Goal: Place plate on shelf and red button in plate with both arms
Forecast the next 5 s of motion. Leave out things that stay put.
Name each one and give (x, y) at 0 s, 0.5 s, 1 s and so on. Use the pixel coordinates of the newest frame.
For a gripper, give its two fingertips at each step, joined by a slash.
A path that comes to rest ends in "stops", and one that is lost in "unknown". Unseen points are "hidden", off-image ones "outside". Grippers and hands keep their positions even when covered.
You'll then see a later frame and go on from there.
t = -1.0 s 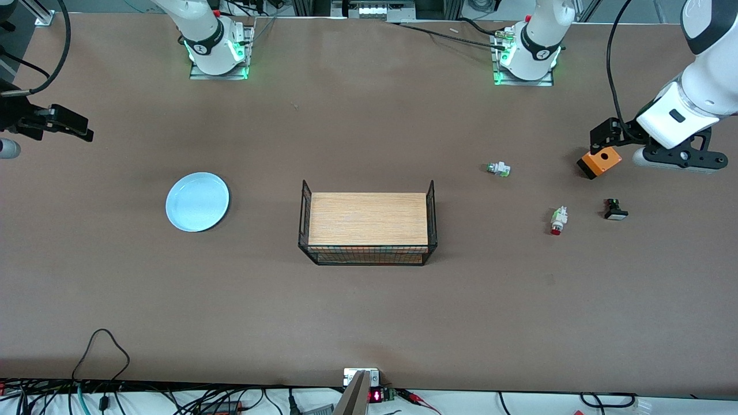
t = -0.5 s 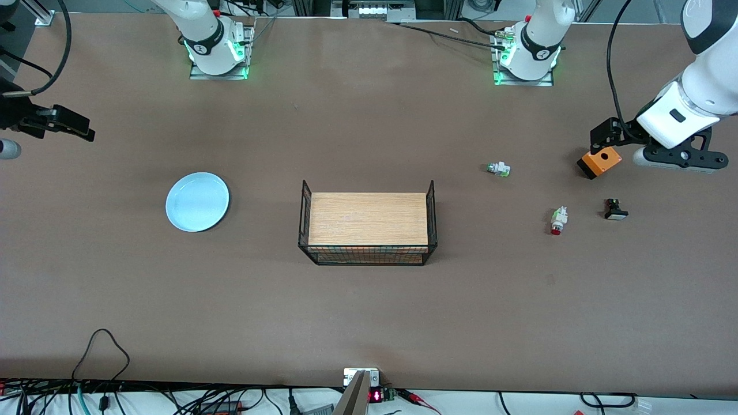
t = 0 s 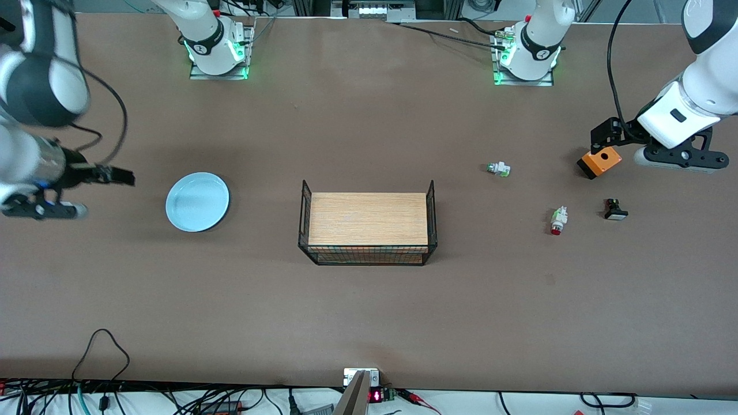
light blue plate: (197, 202) (197, 202) (197, 202) (197, 202) (193, 203) (198, 196) (241, 186) (284, 175) (317, 178) (342, 192) (362, 206)
robot's right gripper: (92, 180)/(132, 182) (132, 209)/(164, 212) (154, 210)/(184, 211) (165, 210)/(177, 210) (162, 203)/(165, 203) (145, 189)/(148, 189) (174, 167)/(177, 168) (244, 145)/(247, 147) (297, 156)/(299, 158) (326, 167)/(328, 169) (337, 182)/(339, 184)

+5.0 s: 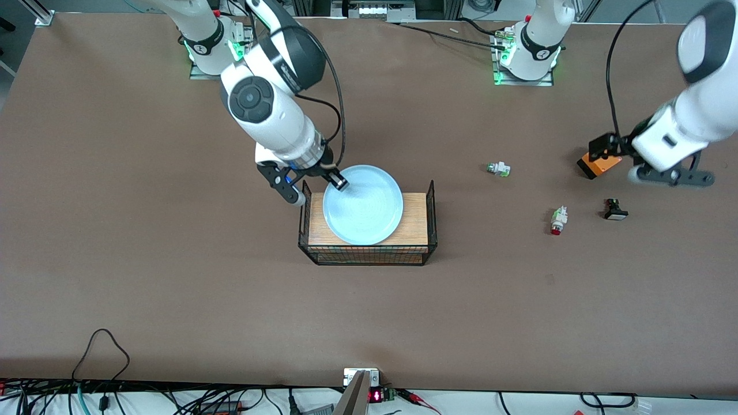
red push button: (559, 220) (559, 220) (559, 220) (559, 220) (546, 210) (534, 201) hidden hidden hidden (360, 202) (360, 202)
robot's left gripper: (591, 159)/(631, 163) (578, 202)/(613, 206) (558, 219)/(590, 226) (551, 216)/(569, 220) (549, 217)/(560, 221) (513, 186)/(526, 191) (391, 175)/(404, 179) (366, 194)/(378, 198) (359, 191)/(393, 202) (465, 165)/(509, 169) (561, 157)/(609, 164)
robot's right gripper: (337, 181)/(339, 182) (332, 190)/(335, 192) (317, 189)/(335, 205) (257, 169)/(291, 185) (138, 190)/(178, 201) (65, 180)/(108, 185) (59, 164)/(101, 169) (57, 152)/(100, 156) stops

